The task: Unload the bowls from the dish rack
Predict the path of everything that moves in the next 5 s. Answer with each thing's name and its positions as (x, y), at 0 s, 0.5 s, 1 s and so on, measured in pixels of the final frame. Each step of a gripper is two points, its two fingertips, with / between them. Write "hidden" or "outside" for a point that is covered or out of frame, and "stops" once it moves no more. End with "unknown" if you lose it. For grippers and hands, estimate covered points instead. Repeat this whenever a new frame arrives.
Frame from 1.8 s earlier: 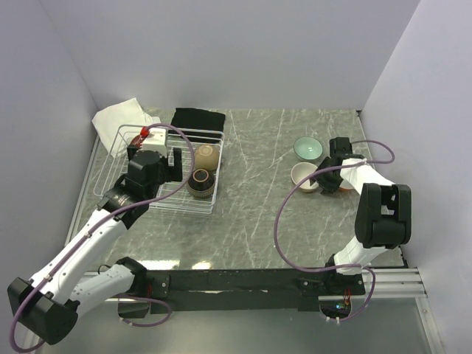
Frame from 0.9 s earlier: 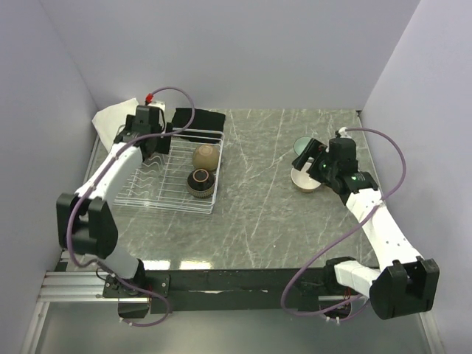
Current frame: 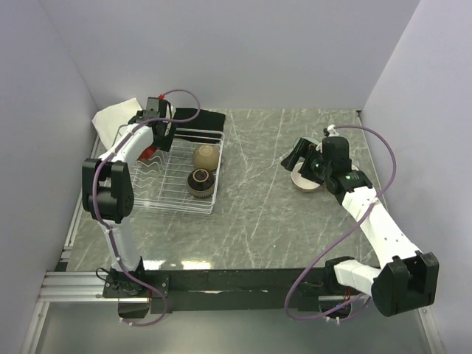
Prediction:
red bowl with white inside: (145, 149) (145, 149) (145, 149) (141, 150) (137, 150) (138, 148) (141, 150) (145, 150) (170, 144) (201, 144) (223, 151)
robot's left gripper: (138, 140)/(161, 148) (138, 140)/(158, 148) (138, 141)/(157, 147) (128, 141)/(147, 145) (129, 142)/(149, 143) (127, 136)/(147, 135) (131, 141)/(152, 138) (136, 141)/(156, 136) (156, 137)/(172, 129) (189, 142)/(200, 132) (210, 148)/(220, 139)
robot's right gripper: (283, 163)/(303, 172) (279, 164)/(299, 173) (279, 164)/(298, 172) (278, 164)/(298, 172) (277, 165)/(297, 173) (273, 166)/(292, 173) (267, 169)/(285, 175) (257, 174)/(275, 177) (240, 169)/(255, 173) (230, 159)/(243, 166) (231, 160)/(237, 165)

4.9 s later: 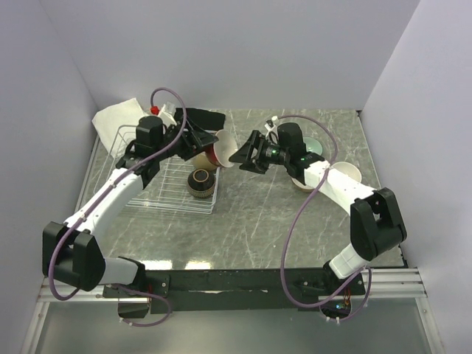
red bowl with white inside: (221, 149) (229, 155) (261, 165) (302, 164) (306, 169) stops
dark patterned bowl with tan inside: (201, 183) (201, 183) (201, 183) (201, 183) (201, 183) (201, 183) (201, 183) (201, 183) (200, 183) (194, 182) (180, 177)
robot's left gripper: (207, 147)/(217, 139) (214, 154)/(224, 146) (194, 153)/(214, 148) (173, 157)/(198, 156) (171, 159)/(196, 159) (170, 161)/(195, 161) (172, 165)/(197, 165) (183, 170)/(207, 172) (181, 172)/(204, 175) (173, 170)/(190, 171) (151, 166)/(170, 166)
robot's right gripper: (229, 159)/(239, 166) (238, 163)/(238, 163) (274, 176)/(274, 176) (317, 172)/(317, 172) (321, 178)/(321, 178) (316, 178)/(320, 181) (313, 170)/(333, 183) (313, 162)/(334, 175) (298, 170)/(320, 182) (296, 169)/(317, 180) (294, 170)/(315, 180)

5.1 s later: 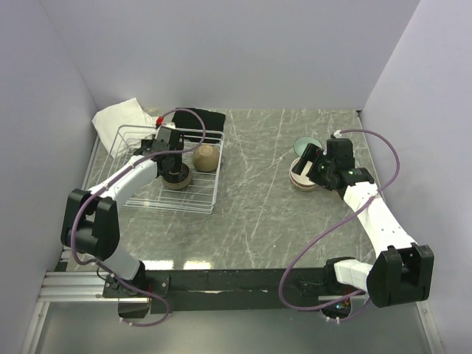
dark patterned bowl with tan inside: (176, 176) (176, 176) hidden (178, 176) (178, 176) (177, 175) (176, 174) (175, 172) (175, 170) (178, 167) (175, 158)
robot's left gripper: (149, 165)/(171, 166) (171, 163)/(194, 171) (177, 164)/(196, 179) (176, 167)/(193, 182) (175, 166)/(192, 180) (176, 167)/(191, 179) (174, 166)/(188, 177) (170, 166)/(185, 174) (172, 162)/(190, 168) (177, 161)/(196, 163) (164, 159)/(181, 153)
robot's right gripper: (294, 170)/(314, 180) (293, 169)/(314, 180) (293, 169)/(314, 179) (292, 171)/(313, 181) (291, 171)/(311, 181) (290, 171)/(311, 181) (289, 172)/(310, 181) (287, 172)/(307, 181) (283, 173)/(303, 182) (266, 175)/(285, 180) (247, 179)/(264, 183)

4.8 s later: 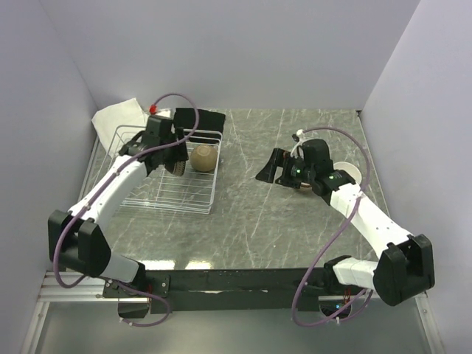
dark patterned bowl with tan inside: (175, 161) (175, 154) (194, 151) (213, 150) (228, 159) (247, 168) (263, 177) (265, 184) stops
robot's left gripper: (168, 157)/(186, 155) (166, 155)/(180, 148) (185, 153)/(194, 144) (198, 154)/(204, 146) (205, 160)/(212, 153) (181, 155)/(201, 151) (158, 161)/(183, 160) (153, 163)/(179, 161) (159, 161)/(184, 160) (173, 150)/(198, 150) (176, 149)/(199, 150)
robot's right gripper: (257, 176)/(275, 180) (237, 178)/(253, 183) (226, 162)/(240, 170) (221, 157)/(232, 165) (228, 165)/(228, 165) (261, 171)/(261, 171) (280, 184)/(280, 184) (274, 188)/(281, 189) (266, 182)/(288, 186) (275, 172)/(298, 176) (280, 172)/(303, 177)

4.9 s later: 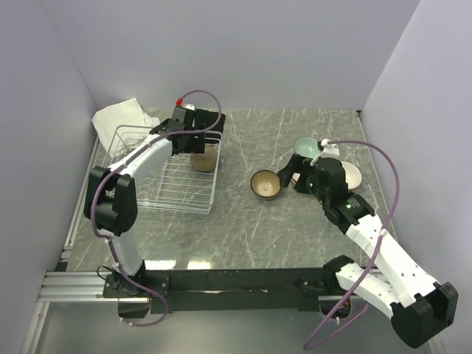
tan bowl: (204, 158) (202, 158) (185, 160) (179, 161) hidden hidden hidden (179, 159) stops
robot's left gripper: (176, 148)/(199, 149) (172, 149)/(196, 150) (147, 152)/(171, 152) (150, 141)/(175, 145) (171, 145)/(192, 157) (177, 148)/(195, 163) (177, 146)/(194, 161) (175, 155)/(189, 173) (176, 152)/(187, 172) (178, 153)/(189, 173) (178, 148)/(189, 168)
robot's right gripper: (280, 172)/(303, 176) (279, 174)/(302, 178) (277, 176)/(300, 179) (277, 175)/(300, 178) (276, 175)/(299, 179) (276, 177)/(299, 179) (274, 179)/(298, 182) (274, 180)/(297, 182) stops

